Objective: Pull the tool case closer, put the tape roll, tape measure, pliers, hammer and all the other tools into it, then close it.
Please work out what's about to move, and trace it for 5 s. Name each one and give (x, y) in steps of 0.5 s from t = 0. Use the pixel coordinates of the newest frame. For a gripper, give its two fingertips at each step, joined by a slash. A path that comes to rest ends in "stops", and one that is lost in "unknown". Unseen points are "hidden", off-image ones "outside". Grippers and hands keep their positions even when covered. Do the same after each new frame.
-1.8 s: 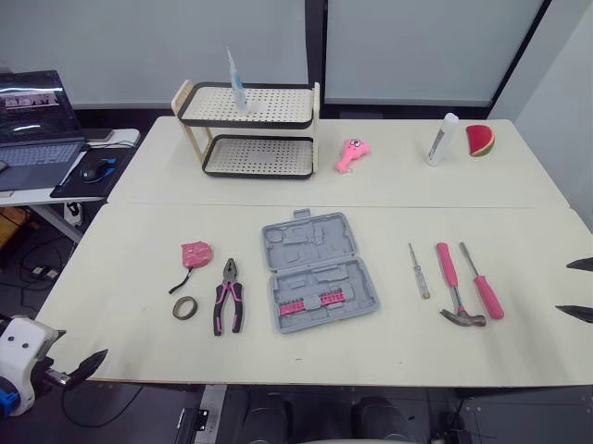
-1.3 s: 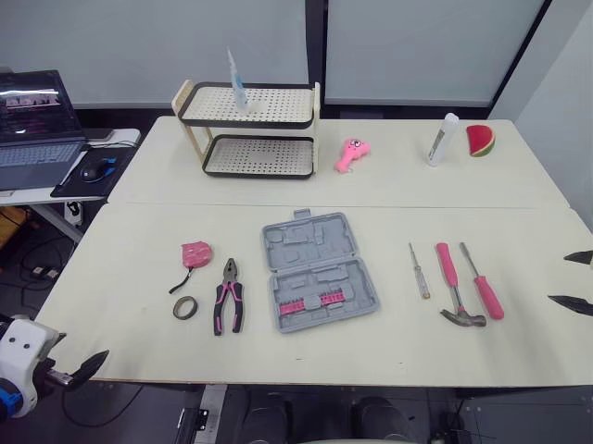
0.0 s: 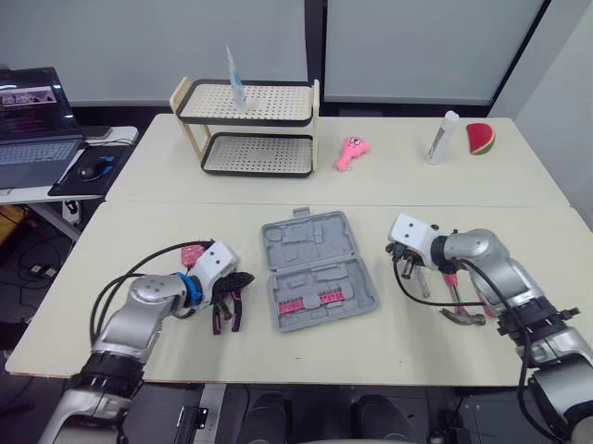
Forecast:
gray tool case: (318, 272) (318, 272) (316, 273) (320, 279) (330, 295) (337, 313) (341, 325) (339, 331) stops
left gripper: (253, 276)/(255, 278) (261, 274)/(263, 277) (268, 270)/(269, 273) (275, 274)/(276, 276) (284, 288)/(285, 291) (291, 303)/(292, 306) (294, 315)/(295, 318) (292, 321)/(293, 323) (291, 322)/(292, 324) (289, 323)/(290, 326) (284, 323)/(285, 326)
right gripper: (386, 247)/(386, 250) (366, 257)/(366, 260) (357, 258)/(357, 261) (357, 266)/(357, 269) (369, 285)/(369, 288) (380, 304)/(380, 307) (384, 316)/(384, 319) (383, 321)/(383, 323) (382, 322)/(382, 324) (381, 323)/(381, 326) (387, 324)/(387, 327)

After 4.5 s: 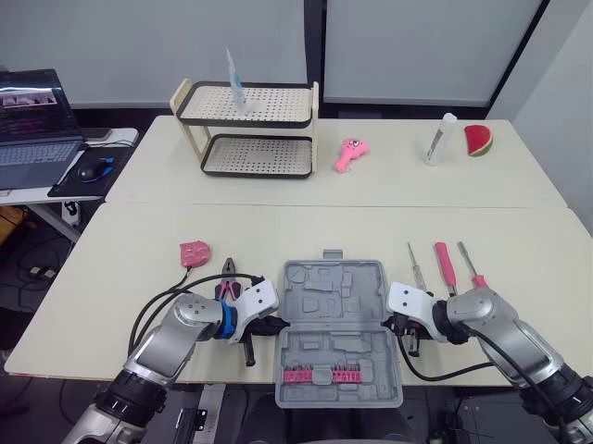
black tape roll: hidden hidden (185, 307) (185, 307) (185, 307) (185, 307) (185, 307) (185, 307) (190, 296) (198, 276) (220, 261)
left gripper: (289, 323)/(290, 326) (284, 323)/(285, 326) (218, 289)/(220, 292) (148, 300)/(168, 308) (95, 323)/(132, 337) (125, 315)/(155, 340) (164, 305)/(180, 330) (187, 301)/(195, 323) (198, 290)/(203, 308) (204, 275)/(208, 286) (226, 263)/(228, 269)
right gripper: (381, 323)/(381, 326) (387, 324)/(387, 327) (436, 289)/(436, 292) (493, 296)/(487, 311) (525, 299)/(513, 333) (434, 269)/(431, 318) (376, 269)/(380, 325) (364, 276)/(370, 334) (365, 277)/(370, 334) (367, 275)/(370, 331) (370, 273)/(369, 327)

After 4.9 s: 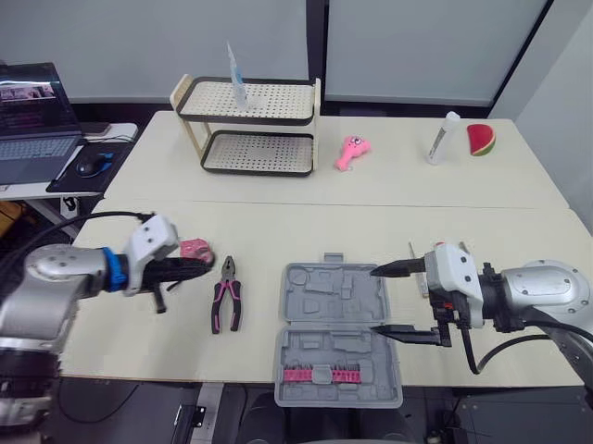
black tape roll: (204, 261) (286, 263) (301, 271) (301, 274) stops
left gripper: (209, 263)/(211, 268) (290, 265)/(293, 271) (308, 271)/(310, 276) (309, 272)/(310, 280) (309, 272)/(310, 282) (305, 253)/(316, 277) (307, 262)/(312, 273) (308, 269)/(310, 275) (305, 268)/(308, 274) (263, 261)/(268, 267) (165, 256)/(177, 263)
right gripper: (369, 273)/(370, 327) (373, 274)/(367, 324) (374, 272)/(365, 319) (375, 271)/(365, 319) (376, 272)/(366, 319) (377, 273)/(367, 320) (377, 273)/(367, 320) (376, 274)/(367, 322) (376, 276)/(367, 324) (405, 275)/(393, 320) (480, 267)/(458, 307)

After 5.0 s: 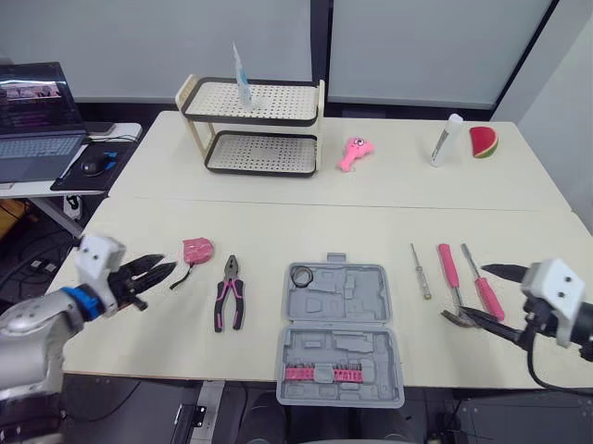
pink tape measure: (196, 254) (196, 254) (196, 254) (196, 254) (196, 254) (192, 258) (185, 285) (182, 327) (181, 341) stops
left gripper: (165, 256)/(177, 263) (98, 334)/(137, 341) (118, 296)/(158, 297) (164, 271)/(199, 272) (182, 262)/(208, 264) (189, 270)/(193, 271) (183, 302)/(186, 304) (181, 348)/(183, 350) (178, 363)/(180, 365) (177, 362)/(179, 365) (161, 356)/(168, 368)
right gripper: (480, 267)/(458, 307) (528, 317)/(502, 348) (433, 267)/(423, 314) (375, 261)/(371, 310) (374, 267)/(370, 317) (371, 266)/(366, 317) (364, 270)/(361, 323) (356, 283)/(356, 339) (351, 289)/(353, 347) (347, 287)/(350, 345) (345, 285)/(348, 343)

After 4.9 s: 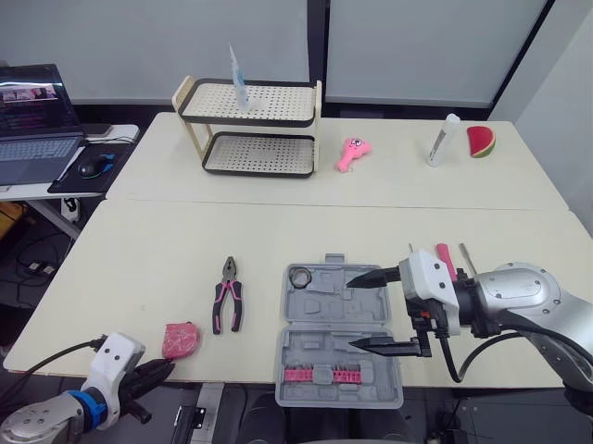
pink tape measure: (181, 340) (181, 340) (181, 340) (179, 340) (176, 340) (173, 339) (257, 299) (294, 292) (303, 292) (309, 290) (342, 294)
left gripper: (171, 359)/(175, 364) (118, 344)/(142, 382) (148, 331)/(156, 372) (168, 323)/(165, 365) (169, 322)/(167, 361) (171, 321)/(170, 358) (254, 280)/(256, 319) (292, 273)/(294, 312) (301, 272)/(303, 312) (306, 272)/(310, 311) (293, 275)/(295, 322)
right gripper: (346, 285)/(348, 343) (343, 285)/(347, 344) (335, 290)/(341, 349) (332, 294)/(337, 353) (335, 297)/(340, 356) (337, 300)/(342, 359) (350, 302)/(337, 339) (313, 297)/(314, 308) (303, 291)/(307, 296) (305, 286)/(309, 292) (338, 290)/(341, 296)

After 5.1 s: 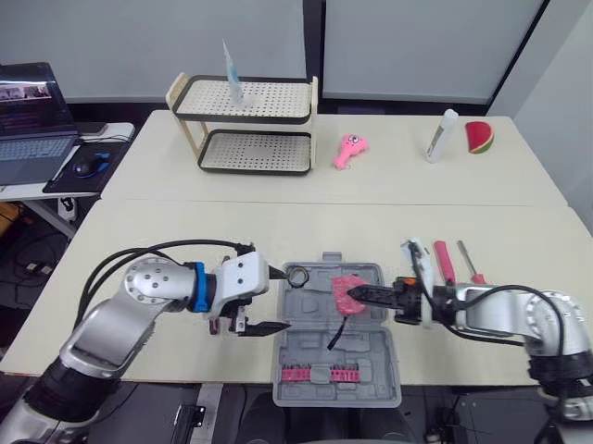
pink tape measure: (350, 295) (440, 333) (438, 347) (424, 350) (423, 354) (426, 355) (426, 355) (426, 355) (424, 356) (415, 355) (416, 354)
left gripper: (289, 277)/(291, 325) (303, 304)/(298, 366) (312, 311)/(307, 373) (315, 314)/(310, 377) (318, 315)/(313, 380) (317, 318)/(312, 382) stops
right gripper: (346, 291)/(349, 297) (435, 328)/(438, 334) (432, 344)/(435, 348) (420, 346)/(423, 351) (432, 344)/(429, 354) (456, 332)/(447, 364) (435, 330)/(442, 379) (428, 337)/(435, 383) (426, 338)/(429, 377) (433, 335)/(437, 368) (451, 327)/(452, 362)

